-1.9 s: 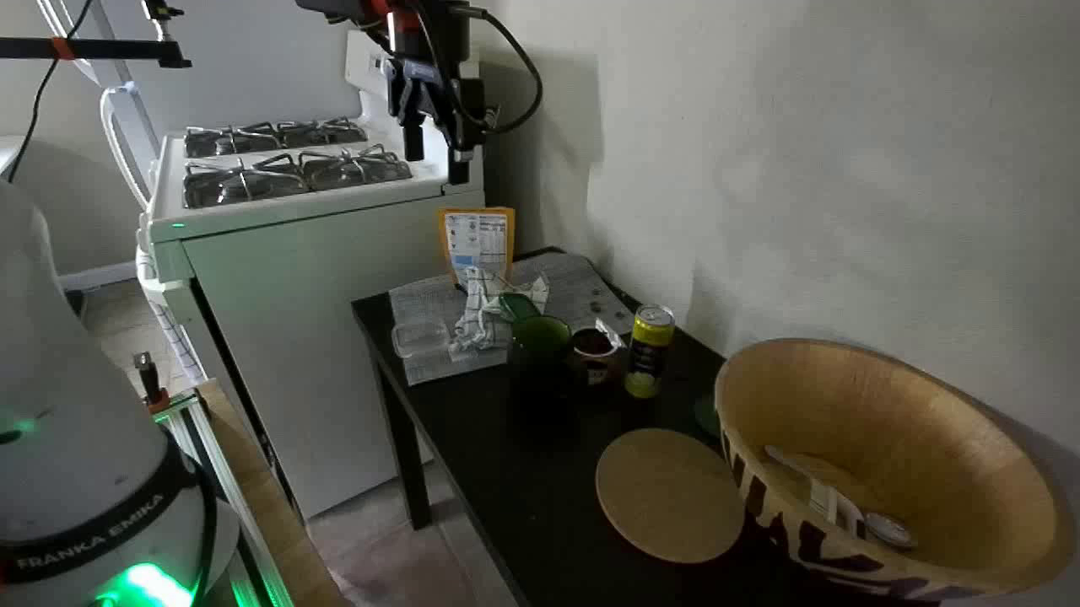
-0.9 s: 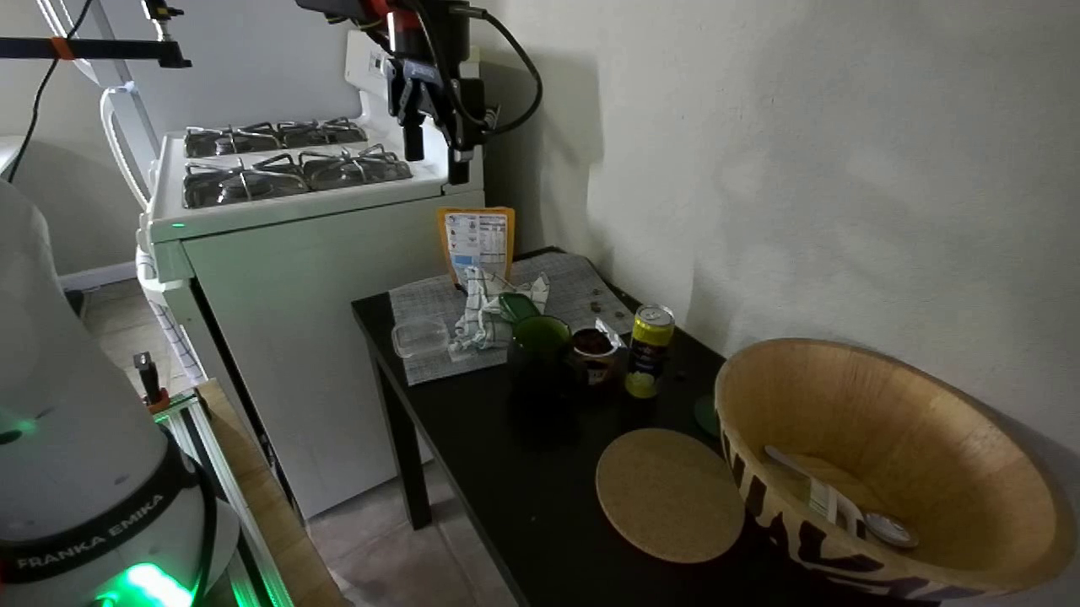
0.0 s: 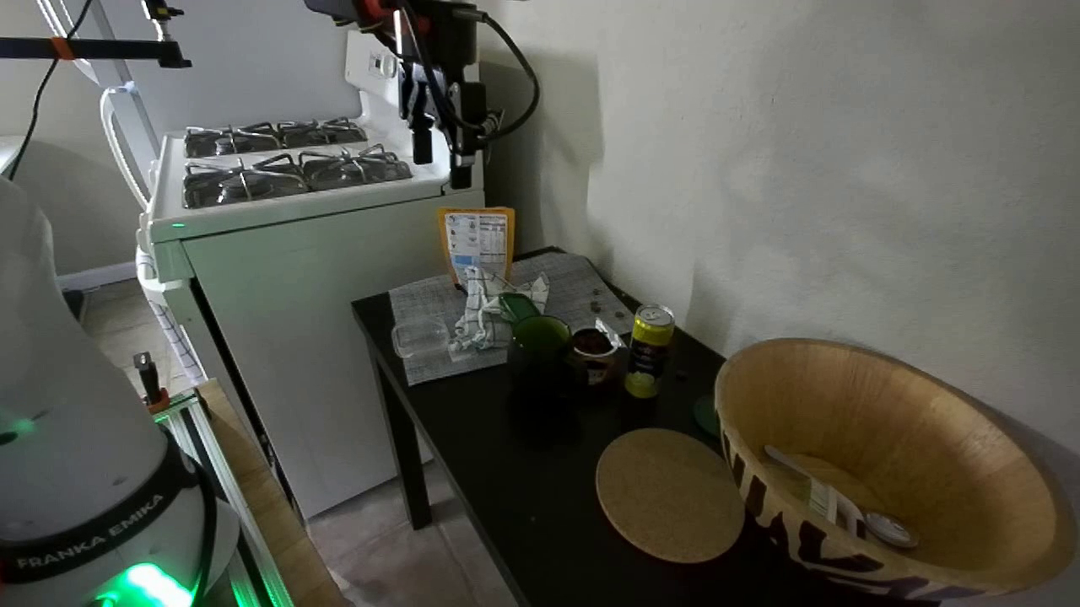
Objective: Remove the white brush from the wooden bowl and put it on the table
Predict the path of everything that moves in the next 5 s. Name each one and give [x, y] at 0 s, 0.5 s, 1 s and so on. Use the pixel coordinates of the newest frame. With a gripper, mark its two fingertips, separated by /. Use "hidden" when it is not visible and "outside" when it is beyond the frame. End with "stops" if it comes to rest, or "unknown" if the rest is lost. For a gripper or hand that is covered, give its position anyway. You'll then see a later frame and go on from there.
gripper: [463, 189]/[427, 167] [512, 237]/[498, 210] [531, 295]/[538, 268] [535, 298]/[542, 271] [610, 296]/[609, 268] [746, 327]/[742, 296] [804, 401]/[809, 360] [797, 418]/[779, 376] [794, 403]/[770, 364] [854, 435]/[794, 381] [867, 437]/[803, 383]

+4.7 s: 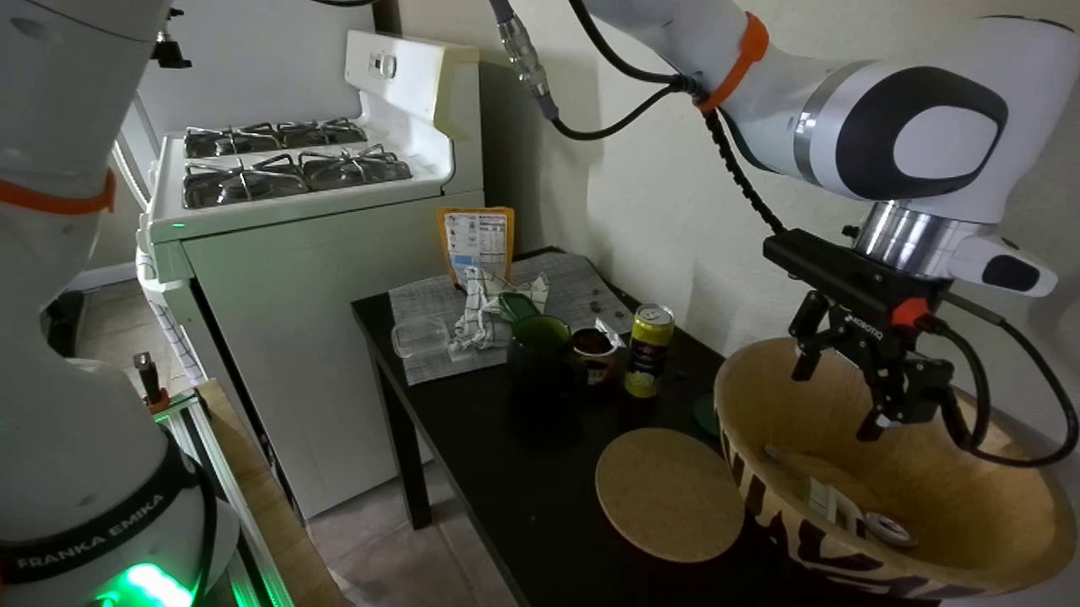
white brush: [823, 496] [823, 496] [823, 496] [823, 496] [823, 496] [823, 496] [823, 496] [828, 502] [845, 514] stops
gripper: [867, 440]/[803, 385] [883, 443]/[811, 391] [910, 498]/[822, 445] [885, 522]/[802, 466] [851, 521]/[786, 476] [856, 509]/[793, 472] [840, 501]/[810, 485] [835, 486]/[834, 485] [866, 474]/[852, 466] [890, 514]/[830, 475] [872, 534]/[804, 478]

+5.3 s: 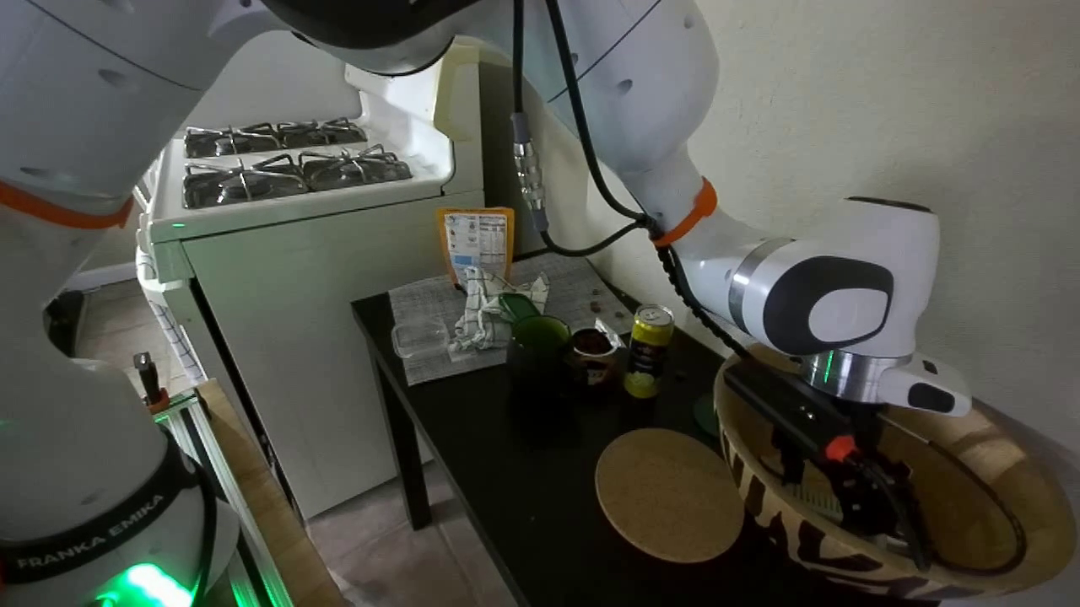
white brush: [845, 514] [848, 510] [869, 485] [858, 425] [740, 343] [622, 262] [578, 297] [538, 341] [507, 389] [497, 448] [496, 486]
gripper: [849, 544]/[793, 489] [822, 532]/[801, 510] [862, 507]/[839, 487] [912, 435]/[881, 415] [821, 308]/[790, 291] [625, 274]/[598, 256] [585, 290]/[558, 272] [563, 345]/[538, 328] [505, 409]/[483, 393] [505, 458]/[484, 443] [499, 499]/[479, 484]

